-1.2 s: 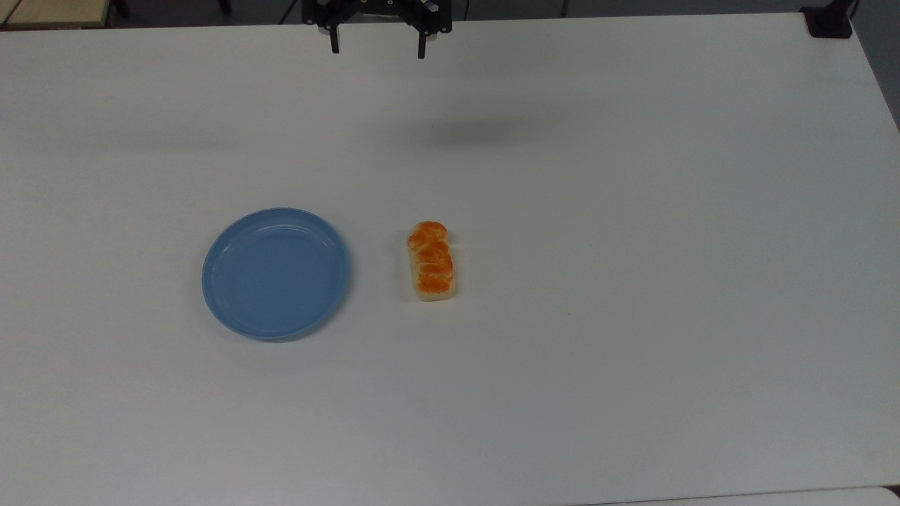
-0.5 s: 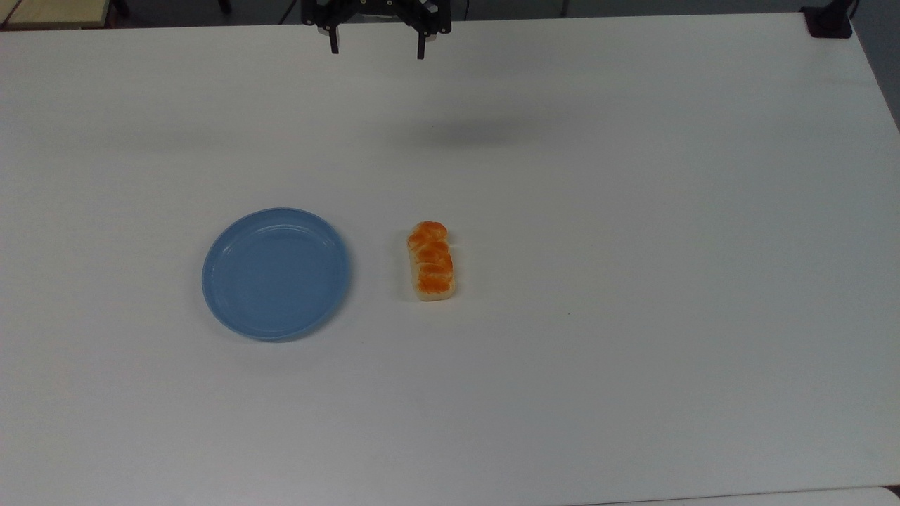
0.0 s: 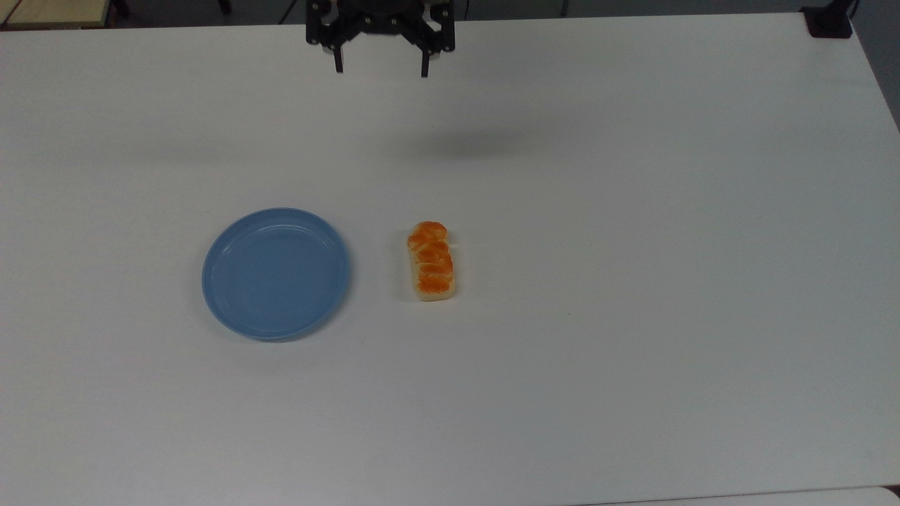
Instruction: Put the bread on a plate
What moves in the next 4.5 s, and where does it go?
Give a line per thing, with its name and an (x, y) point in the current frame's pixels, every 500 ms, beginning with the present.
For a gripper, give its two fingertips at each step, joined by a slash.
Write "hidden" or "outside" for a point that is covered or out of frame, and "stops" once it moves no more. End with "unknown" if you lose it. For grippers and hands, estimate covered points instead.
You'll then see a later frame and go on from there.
golden bread loaf: (432, 261) (432, 261) (432, 261) (433, 261) (427, 257) (401, 251) (282, 246) (267, 266) (276, 282) (276, 282)
gripper: (343, 67)/(420, 71) (376, 162)/(447, 162) (388, 239)/(452, 237) (408, 260)/(467, 256) (418, 263)/(455, 261) (378, 254)/(417, 248) (255, 244)/(298, 238) (241, 268)/(286, 264) (233, 266)/(299, 262) (283, 183)/(356, 187)

